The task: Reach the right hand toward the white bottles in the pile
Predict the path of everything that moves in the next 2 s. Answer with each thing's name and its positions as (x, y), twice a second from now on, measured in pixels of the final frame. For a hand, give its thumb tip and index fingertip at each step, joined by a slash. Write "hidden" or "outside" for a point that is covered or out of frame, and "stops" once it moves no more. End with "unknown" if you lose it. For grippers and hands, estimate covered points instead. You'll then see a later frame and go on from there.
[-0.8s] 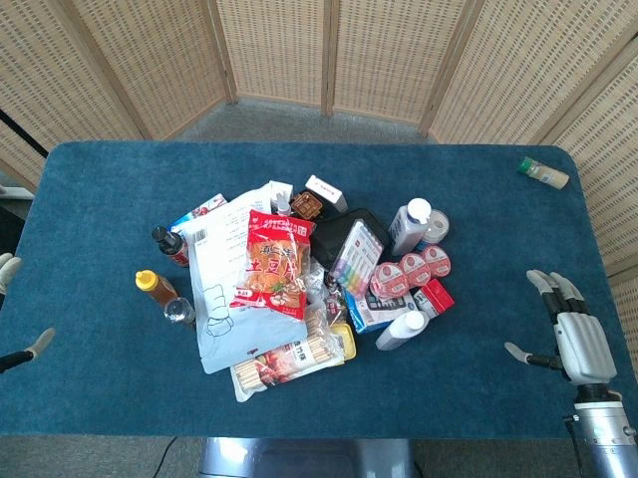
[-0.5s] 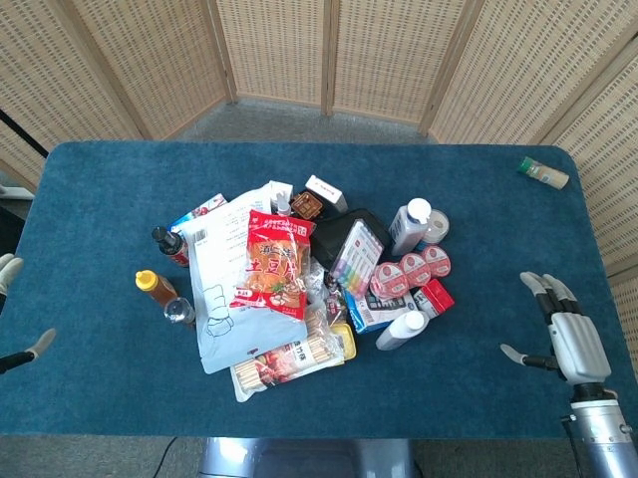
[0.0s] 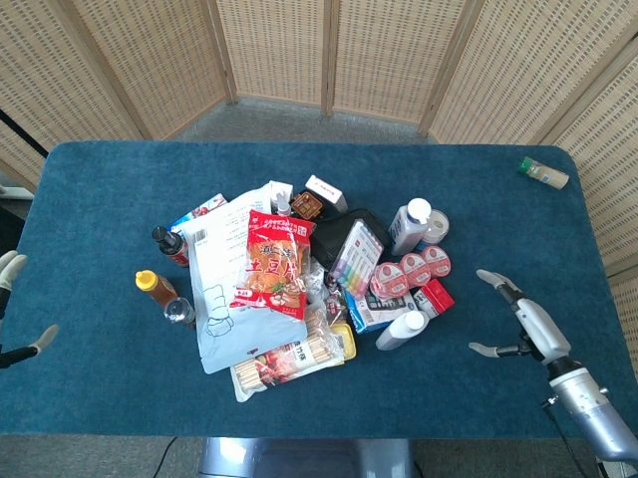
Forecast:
small red and white box: (434, 299) (431, 299) (428, 300) (420, 302) (419, 303)
pack of colored markers: (357, 258) (357, 258) (357, 258) (358, 258) (370, 252)
right robot hand: (470, 345)/(477, 272) (444, 361)/(438, 289) (428, 360)/(421, 289) (412, 354)/(411, 284) (407, 349)/(414, 291)

